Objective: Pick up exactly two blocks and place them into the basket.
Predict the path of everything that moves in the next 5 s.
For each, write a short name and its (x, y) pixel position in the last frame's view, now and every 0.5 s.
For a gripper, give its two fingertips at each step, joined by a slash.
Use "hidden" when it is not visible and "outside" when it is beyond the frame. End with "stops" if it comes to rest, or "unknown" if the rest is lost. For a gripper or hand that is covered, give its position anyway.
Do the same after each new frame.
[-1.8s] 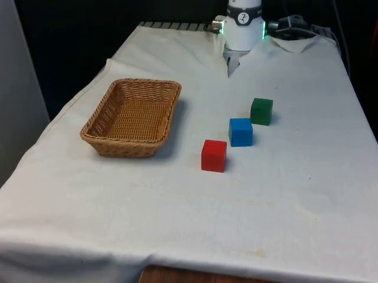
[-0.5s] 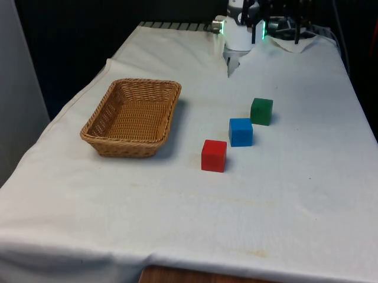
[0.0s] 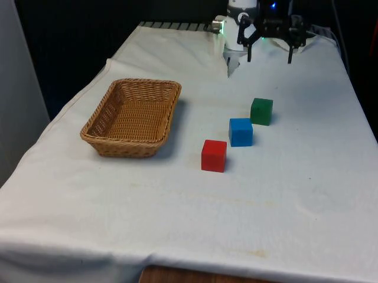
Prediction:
green block: (262, 111) (262, 111) (262, 111) (262, 111) (262, 111) (259, 111) (257, 105) (260, 89) (259, 73) (246, 65) (222, 64)
gripper: (249, 61)/(289, 63) (243, 79)/(282, 81) (240, 97)/(278, 100) (239, 106)/(276, 110) (239, 109)/(274, 113) (241, 113)/(270, 116) (245, 108)/(268, 111) (248, 92)/(272, 94) (247, 77)/(271, 79) (233, 68)/(258, 70) (209, 68)/(234, 70)

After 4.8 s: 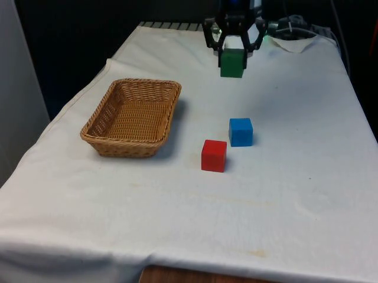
green block: (232, 63) (207, 66) (182, 70) (158, 74) (141, 79) (128, 85) (129, 93) (129, 100) stops
gripper: (219, 67)/(245, 68) (194, 69)/(219, 72) (170, 72)/(194, 76) (147, 75)/(170, 80) (131, 80)/(153, 85) (118, 83)/(140, 90) (116, 85)/(144, 92) (115, 85)/(148, 93) (122, 79)/(157, 86) (140, 67)/(177, 74) (161, 61)/(199, 66)

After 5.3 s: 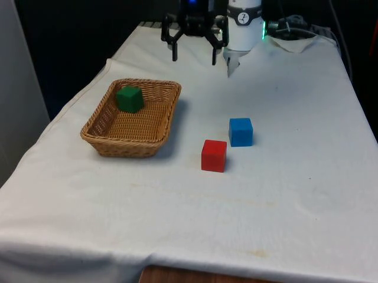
blue block: (241, 132) (241, 132) (241, 132) (241, 132) (241, 132) (241, 132) (241, 132) (240, 132) (238, 130) (232, 121) (221, 109)
gripper: (175, 61)/(214, 65) (194, 71)/(234, 75) (213, 82)/(254, 87) (216, 95)/(257, 98) (219, 107)/(260, 110) (223, 120)/(263, 122) (218, 130)/(257, 133) (221, 134)/(252, 137) (224, 133)/(250, 135) (219, 124)/(243, 126) (208, 113)/(233, 114)

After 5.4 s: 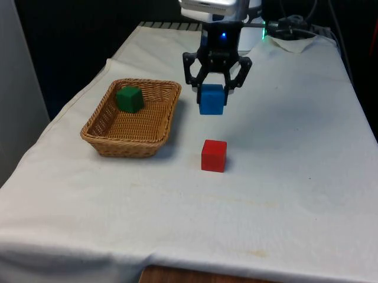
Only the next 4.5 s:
blue block: (212, 99) (188, 99) (164, 99) (141, 99) (129, 105) (131, 116) (134, 123) stops
gripper: (198, 103)/(225, 105) (175, 103)/(201, 105) (151, 102)/(177, 105) (128, 102)/(154, 106) (117, 108)/(142, 112) (119, 118)/(143, 122) (116, 121)/(153, 123) (113, 115)/(154, 119) (123, 93)/(164, 94) (142, 79)/(183, 80)

